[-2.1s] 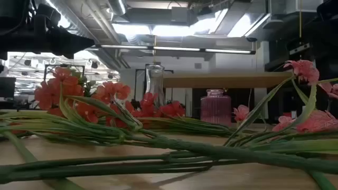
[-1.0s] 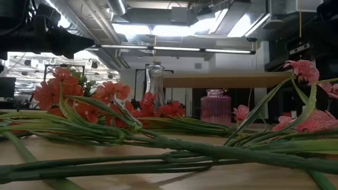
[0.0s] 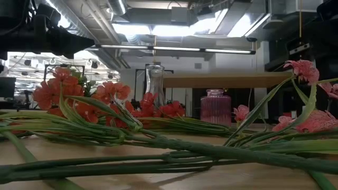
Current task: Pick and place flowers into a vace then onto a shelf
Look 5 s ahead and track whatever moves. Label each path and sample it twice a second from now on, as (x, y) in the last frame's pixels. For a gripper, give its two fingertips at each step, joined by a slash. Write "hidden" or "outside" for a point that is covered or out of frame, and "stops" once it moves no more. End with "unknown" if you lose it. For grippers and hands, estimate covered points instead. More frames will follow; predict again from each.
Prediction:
robot's left gripper: (95, 43)/(95, 43) (95, 43)/(95, 43) (95, 43)/(95, 43) (95, 43)/(95, 43) (95, 43)/(95, 43) (95, 42)/(95, 42) (93, 46)/(93, 46) (98, 46)/(98, 46) (101, 51)/(101, 51) (111, 47)/(111, 47) (109, 54)/(109, 54)
robot's right gripper: (311, 30)/(310, 31) (311, 30)/(310, 31) (311, 30)/(310, 31) (311, 30)/(310, 30) (308, 29)/(308, 30) (301, 31)/(300, 31) (284, 26)/(284, 26) (261, 18)/(261, 18) (245, 21)/(245, 21) (244, 12)/(243, 13) (245, 16)/(245, 16)

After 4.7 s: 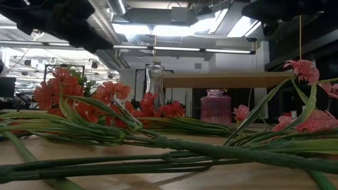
robot's left gripper: (113, 48)/(113, 48) (106, 48)/(106, 48) (81, 63)/(81, 63) (73, 77)/(73, 77) (60, 87)/(60, 87) (63, 88)/(63, 88) (62, 89)/(67, 87) (53, 90)/(64, 86) (38, 107)/(50, 102) (29, 124)/(42, 123) (32, 128)/(40, 128)
robot's right gripper: (244, 13)/(243, 15) (245, 17)/(245, 18) (246, 19)/(245, 20) stops

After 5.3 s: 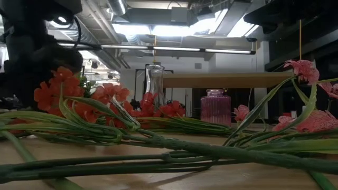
cream tulip: hidden (66, 54) (82, 44) (103, 30) (127, 24) (143, 24) (145, 26) (150, 33) (159, 40) (160, 37) (166, 39)
robot's left gripper: (43, 120)/(44, 120) (63, 74)/(63, 73) (91, 40)/(91, 39) (120, 15)/(120, 15) (142, 5)/(142, 4) outside outside (159, 13)/(159, 13) (166, 37)/(166, 37) (168, 34)/(167, 31) (165, 44)/(163, 40)

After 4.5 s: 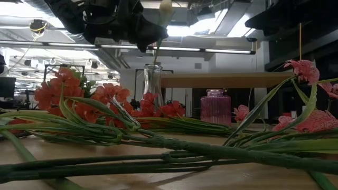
cream tulip: (160, 37) (166, 39) (171, 40) stops
robot's left gripper: (168, 34)/(167, 31) (165, 44)/(163, 40) (147, 37)/(144, 32) (141, 50)/(141, 47) (128, 56)/(129, 53) (105, 77)/(108, 74) (92, 103)/(96, 101) (82, 119)/(87, 118) (88, 126)/(93, 125) (90, 130)/(91, 130) (97, 110)/(97, 110)
robot's right gripper: (247, 26)/(247, 26) (248, 26)/(247, 27) (248, 26)/(247, 27) (248, 26)/(247, 27) (248, 27)/(247, 28) (248, 27)/(247, 28) (249, 31)/(248, 32) (249, 32)/(248, 33) (249, 33)/(249, 33) (247, 42)/(246, 43) (245, 43)/(245, 43)

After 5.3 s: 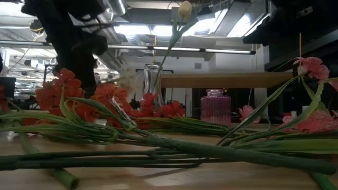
white flower bunch: (108, 85) (105, 62) (117, 25) (132, 18) (142, 12) (156, 13) (165, 20) (171, 26) (173, 29) (172, 31) (162, 31)
robot's left gripper: (95, 93)/(95, 93) (103, 65)/(103, 65) (125, 22)/(125, 22) (138, 8)/(138, 8) outside outside (171, 10)/(171, 10) (175, 20)/(175, 20) (175, 27)/(175, 27) (174, 29)/(174, 29) (159, 27)/(159, 27)
robot's right gripper: (245, 43)/(245, 43) (245, 43)/(244, 43) (242, 35)/(242, 35) (241, 30)/(240, 30) (241, 29)/(240, 29) (239, 24)/(239, 25) (240, 25)/(239, 26) (240, 28)/(240, 28) stops

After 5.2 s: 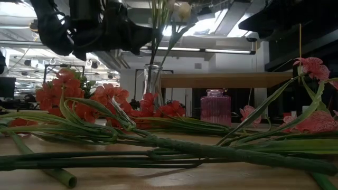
cream tulip: (172, 42) (171, 44) (172, 47) (170, 48) stops
white flower bunch: (158, 32) (163, 40) (158, 40) (156, 41) (153, 41) stops
robot's left gripper: (160, 32)/(160, 32) (164, 48)/(163, 47) (159, 53)/(159, 49) (149, 47)/(147, 42) (131, 53)/(130, 50) (122, 52)/(120, 51) (118, 53)/(118, 53) (119, 52)/(119, 52) (121, 48)/(121, 48) stops
robot's right gripper: (240, 28)/(240, 29) (240, 28)/(240, 29) (240, 28)/(240, 29) (240, 28)/(240, 29) (240, 28)/(240, 29) (238, 16)/(238, 16) (221, 25)/(221, 25) (213, 33)/(212, 33) (203, 60)/(203, 67) (203, 108)/(201, 109) (196, 137)/(196, 132)

